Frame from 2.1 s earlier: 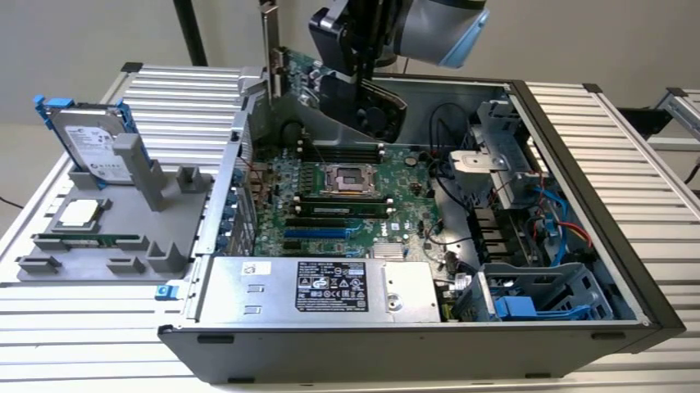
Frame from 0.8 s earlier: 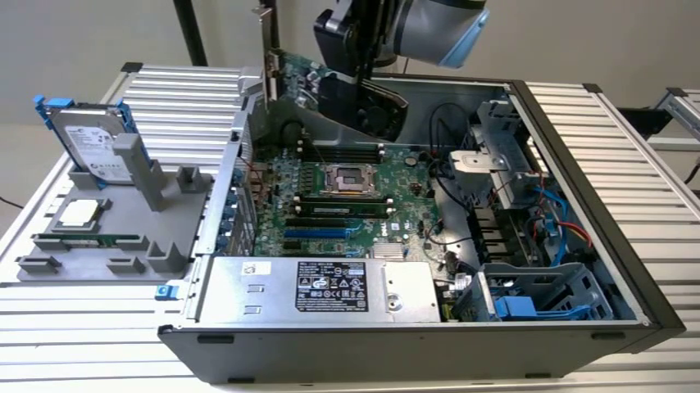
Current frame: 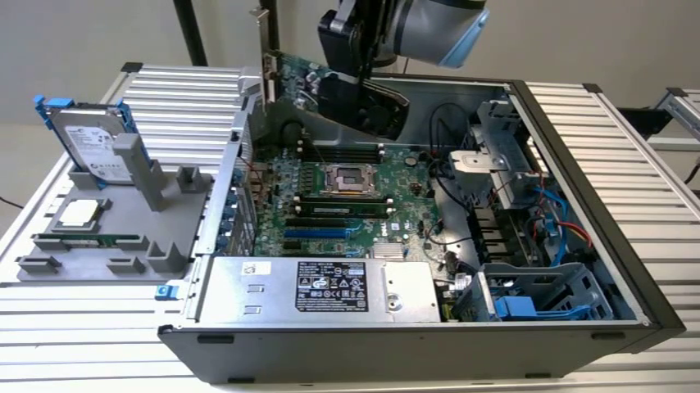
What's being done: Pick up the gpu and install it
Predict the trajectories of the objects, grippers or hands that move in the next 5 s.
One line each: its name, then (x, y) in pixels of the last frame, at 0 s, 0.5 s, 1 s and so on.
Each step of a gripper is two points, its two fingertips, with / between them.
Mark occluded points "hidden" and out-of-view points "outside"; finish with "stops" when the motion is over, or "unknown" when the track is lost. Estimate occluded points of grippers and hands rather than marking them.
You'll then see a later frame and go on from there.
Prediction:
gripper: (353, 95)/(353, 95) (355, 94)/(355, 94) (357, 94)/(357, 94) (359, 93)/(359, 93) (362, 93)/(362, 93) (364, 93)/(364, 93) (366, 92)/(366, 92) (368, 92)/(368, 92) stops

